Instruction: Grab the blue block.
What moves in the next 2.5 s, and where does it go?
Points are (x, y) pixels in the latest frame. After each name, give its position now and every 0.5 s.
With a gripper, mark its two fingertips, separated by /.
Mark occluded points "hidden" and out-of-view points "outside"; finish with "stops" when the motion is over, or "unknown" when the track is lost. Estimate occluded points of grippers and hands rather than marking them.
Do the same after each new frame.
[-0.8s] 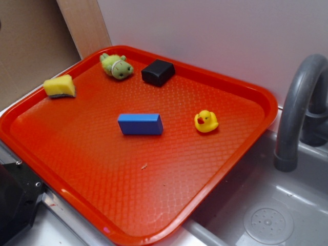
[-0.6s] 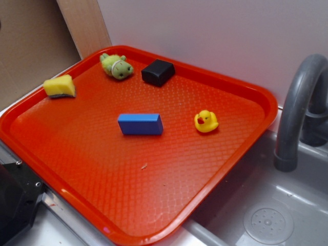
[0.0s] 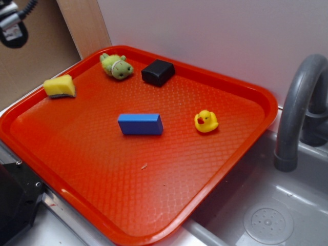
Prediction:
black robot gripper: (16, 46)/(7, 16) (52, 58)/(43, 24) (96, 99)/(91, 65) (118, 132)/(117, 97) (133, 143)/(134, 112) (137, 141)/(138, 117)

